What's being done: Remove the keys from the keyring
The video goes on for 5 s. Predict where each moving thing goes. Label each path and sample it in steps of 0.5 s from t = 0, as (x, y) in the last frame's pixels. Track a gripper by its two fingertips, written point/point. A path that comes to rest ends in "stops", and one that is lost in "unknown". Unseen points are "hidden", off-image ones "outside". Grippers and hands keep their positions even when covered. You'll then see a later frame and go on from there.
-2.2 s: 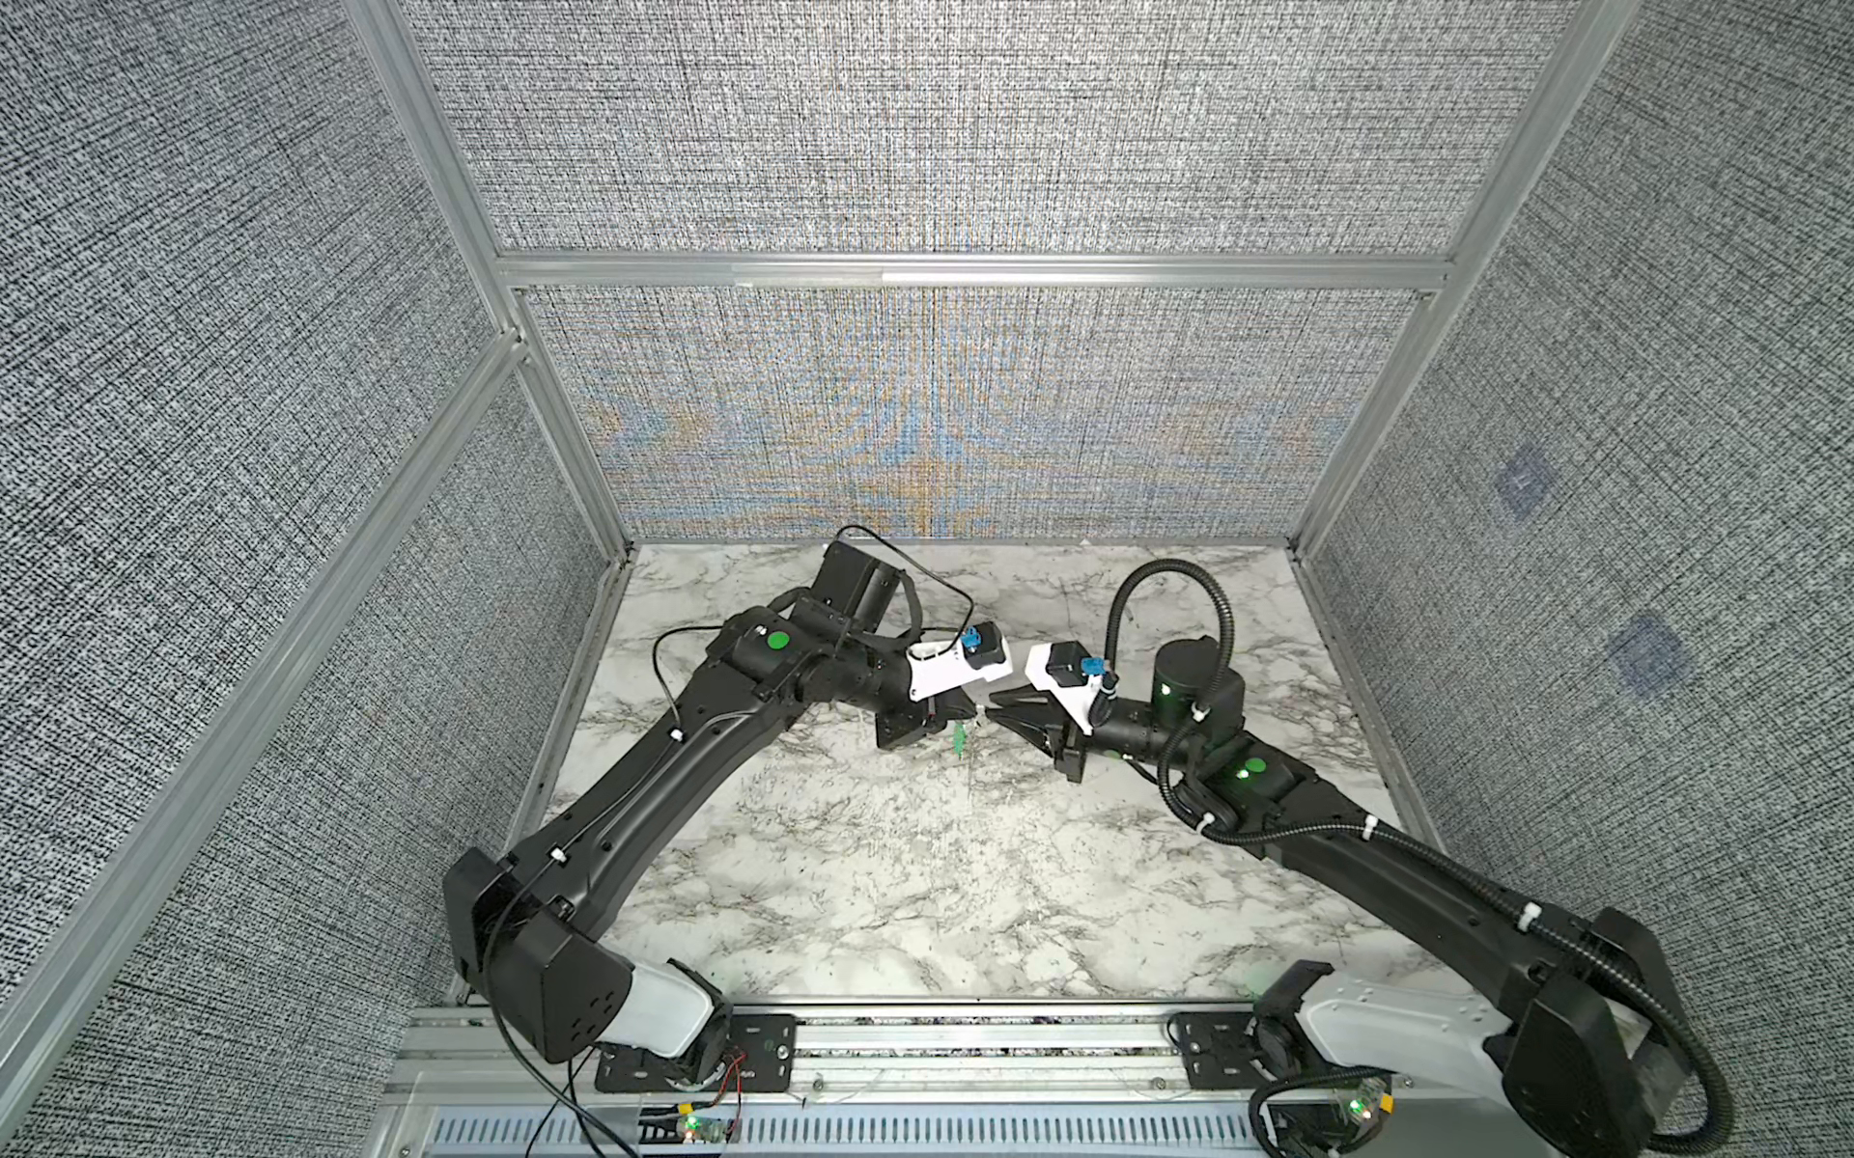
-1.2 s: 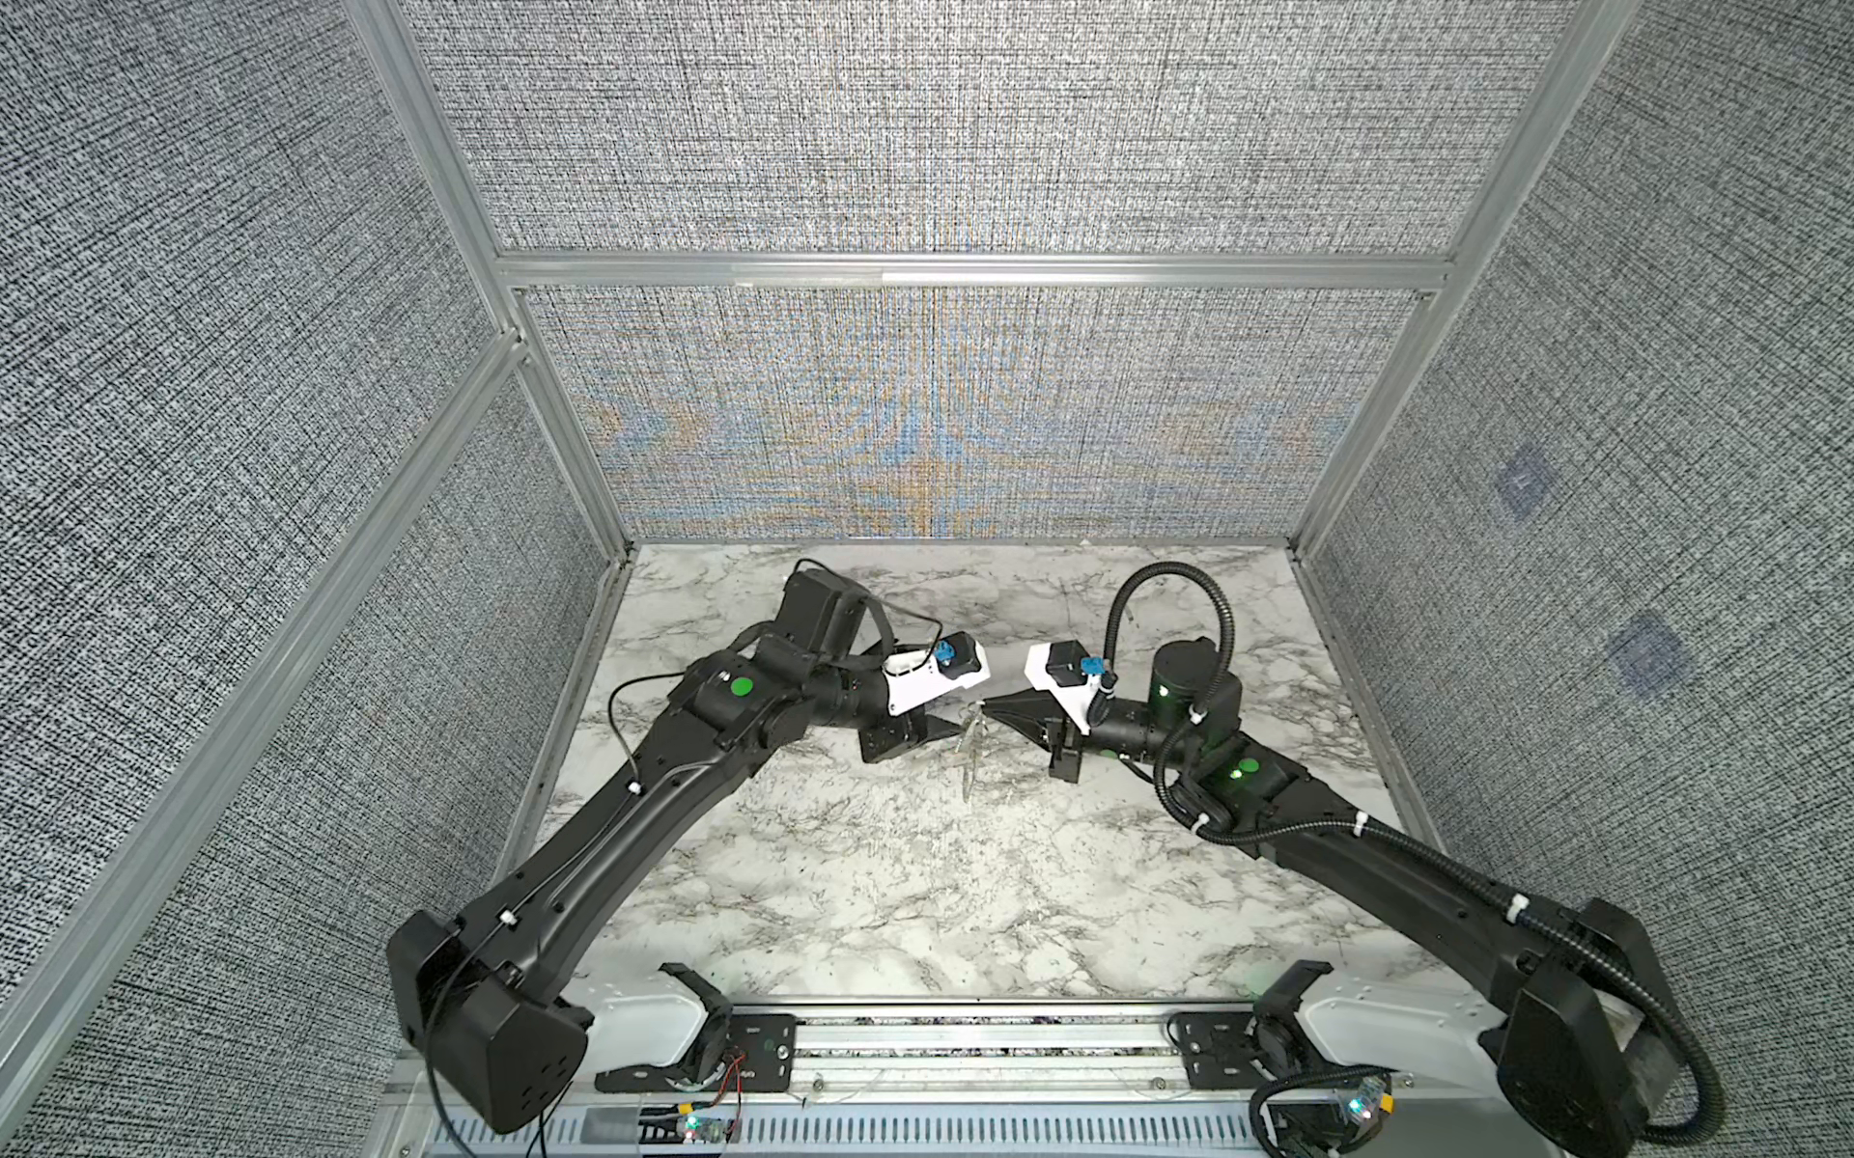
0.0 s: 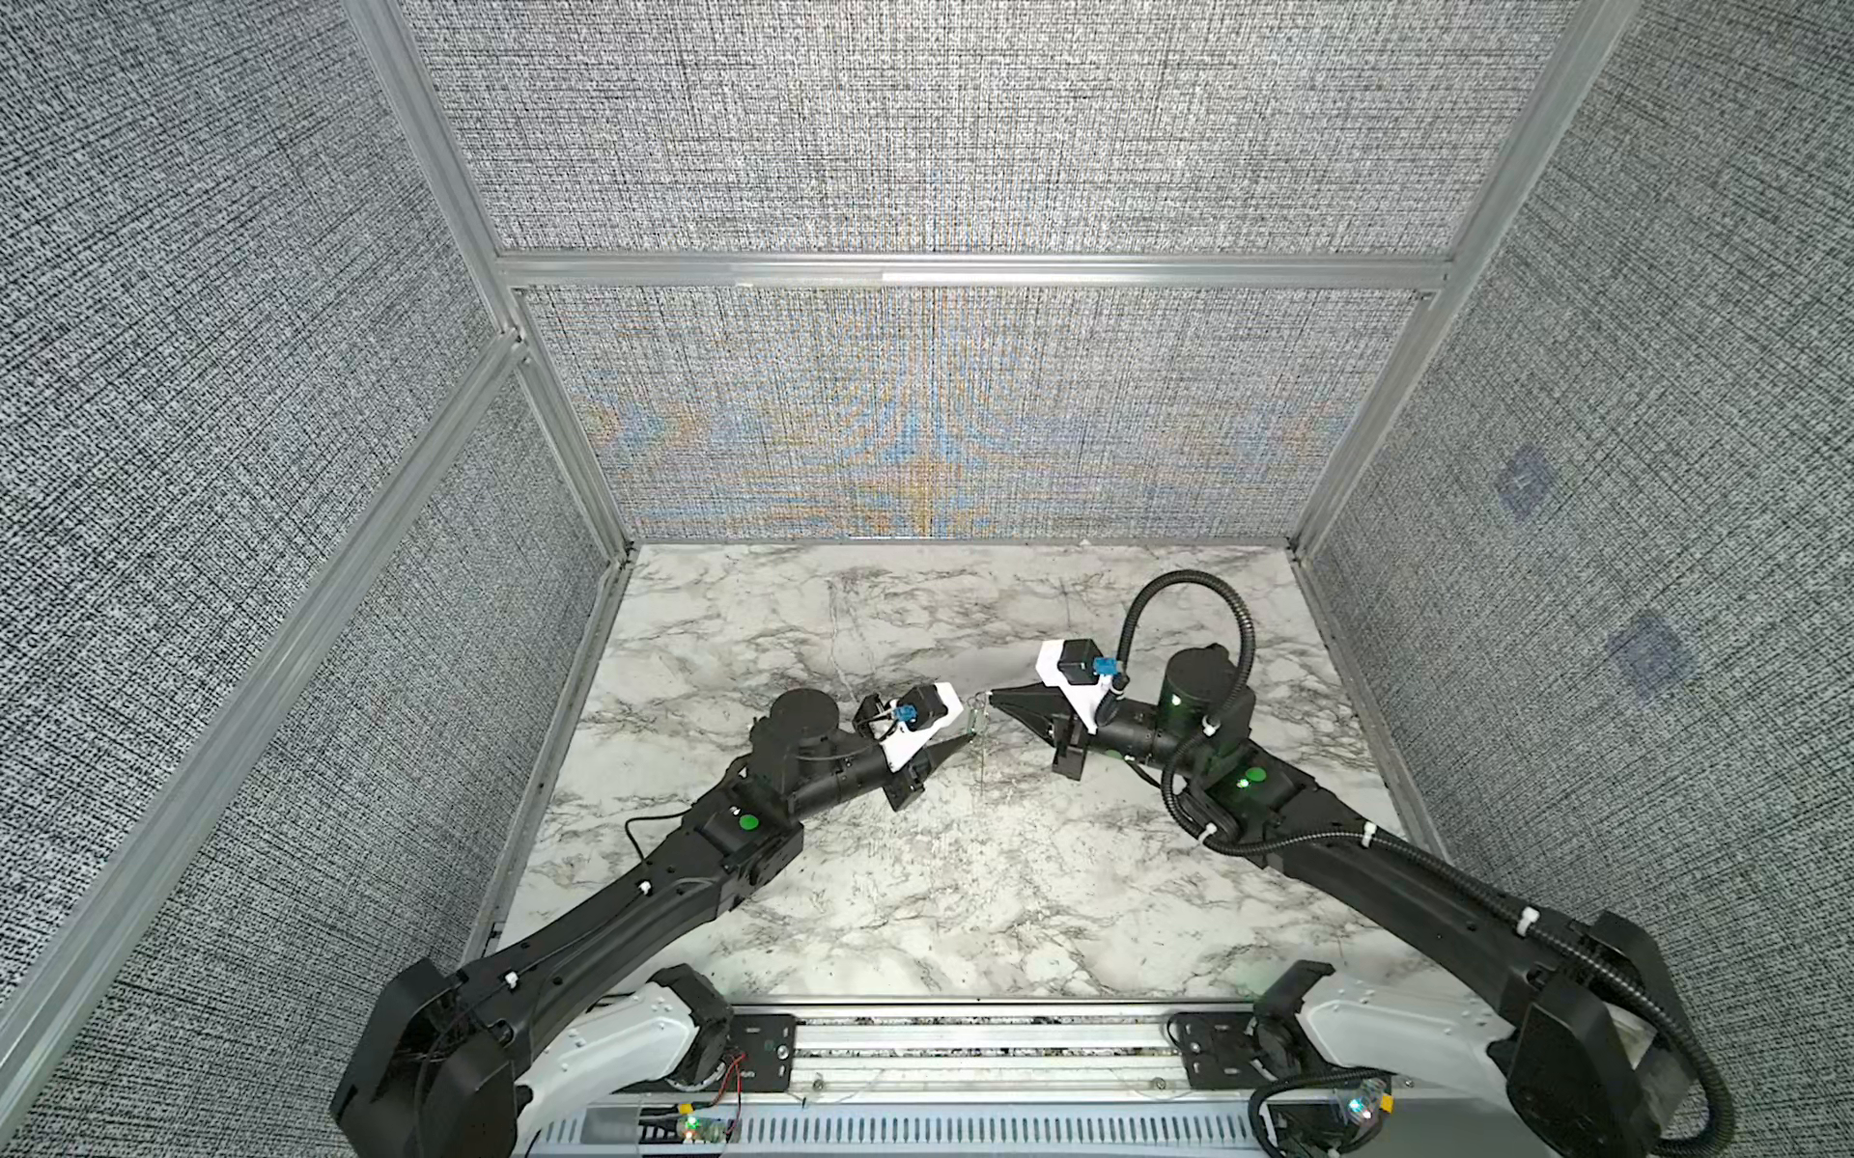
grey metal keyring plate: (976, 741) (976, 738) (973, 738) (970, 738) (976, 738) (1012, 751) (995, 724) (1064, 752) (1081, 760) (1044, 758) (1020, 764)
left gripper: (965, 709)/(976, 735) (973, 703)/(988, 727) (979, 698)/(985, 712) (979, 701)/(982, 706) (988, 695)/(991, 701) (993, 702)/(996, 708) (959, 717)/(962, 723) (924, 732)/(927, 738) (904, 754)/(910, 759) (881, 747)/(887, 750) (866, 741)/(872, 744)
right gripper: (988, 692)/(988, 701) (991, 689)/(991, 695) (991, 689)/(991, 695) (991, 692)/(991, 698) (997, 683)/(997, 689) (999, 678)/(999, 684) (1017, 677)/(1017, 683) (1058, 705)/(1058, 710) (1064, 717)/(1064, 723) (1014, 710)/(1014, 715) (970, 718)/(970, 724)

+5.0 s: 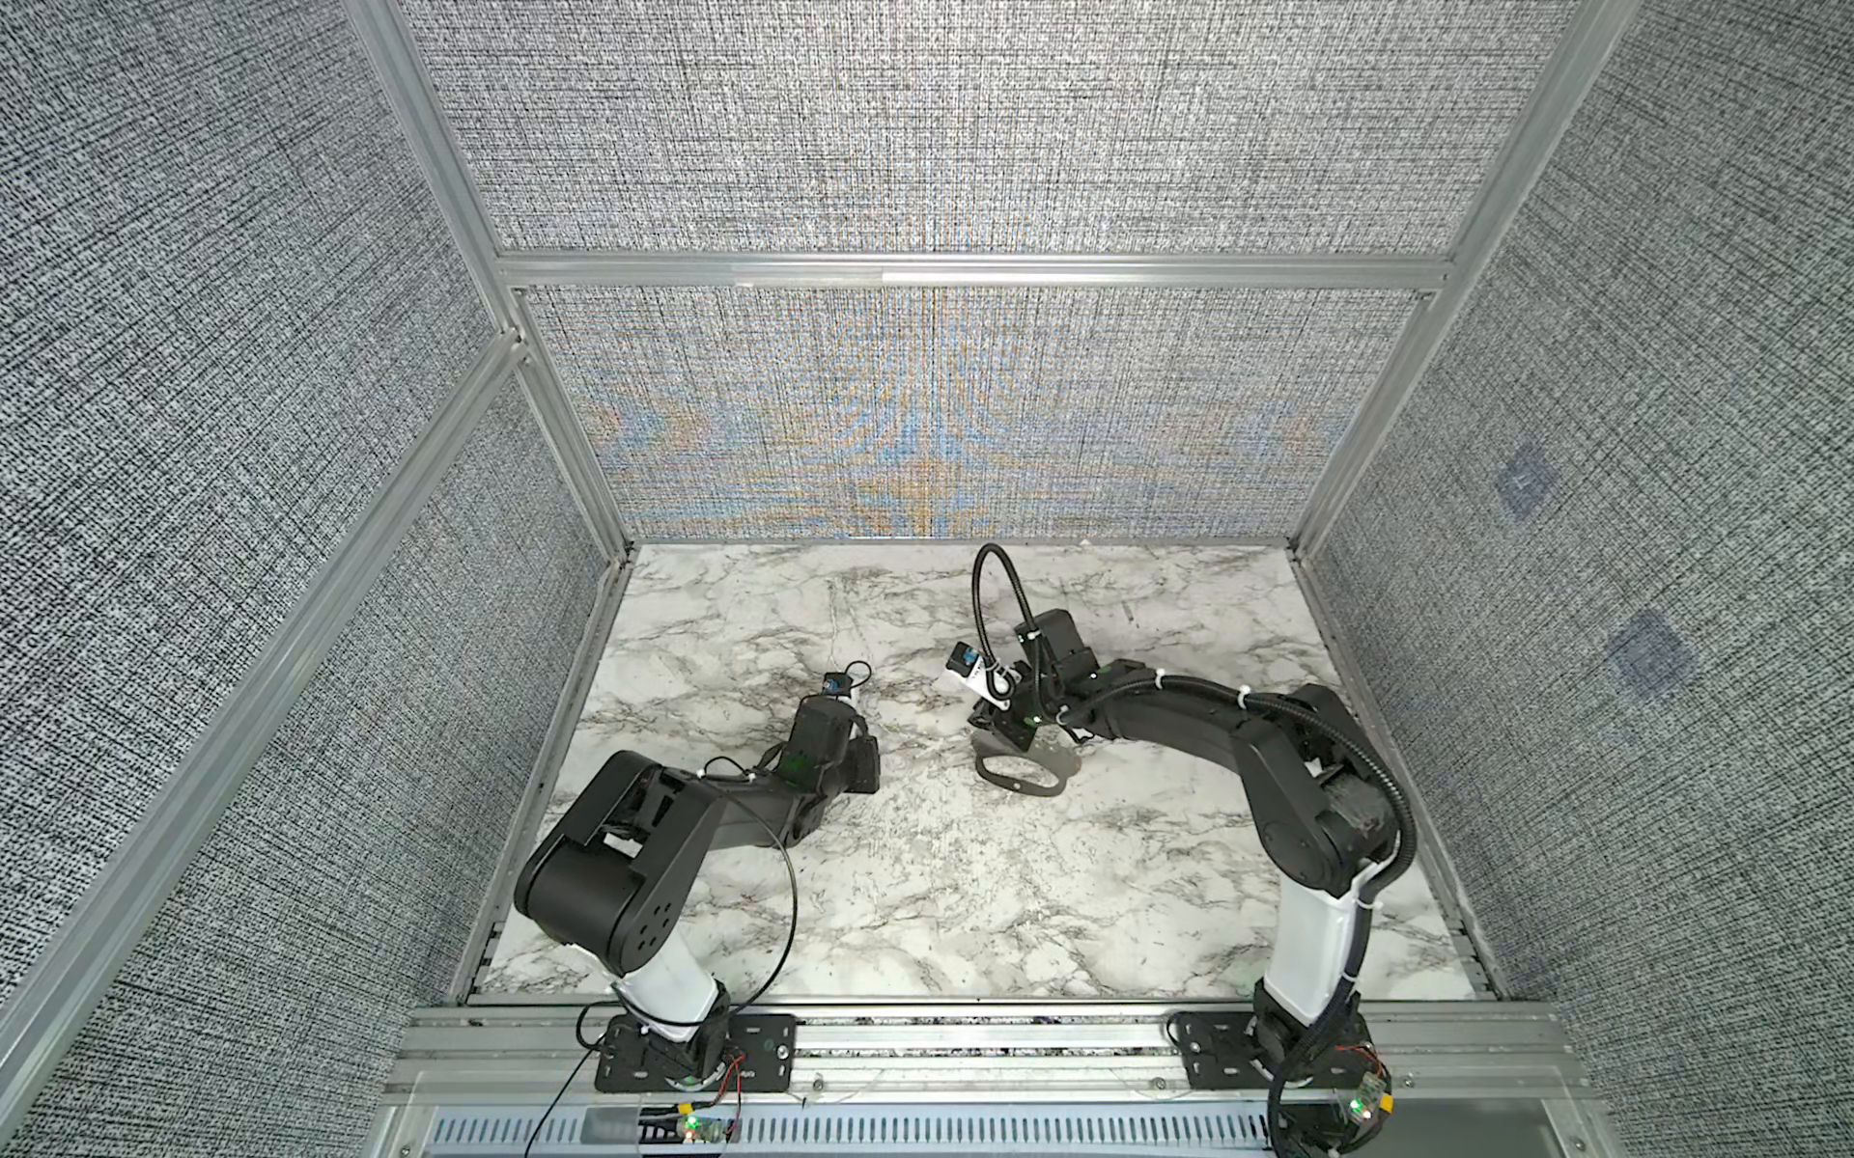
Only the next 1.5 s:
left gripper: (866, 741)/(872, 744) (866, 721)/(892, 727) (797, 686)/(826, 686) (673, 734)/(742, 720)
right gripper: (970, 718)/(970, 724) (997, 686)/(1008, 701) (1153, 686)/(1159, 732) (1178, 716)/(1177, 764)

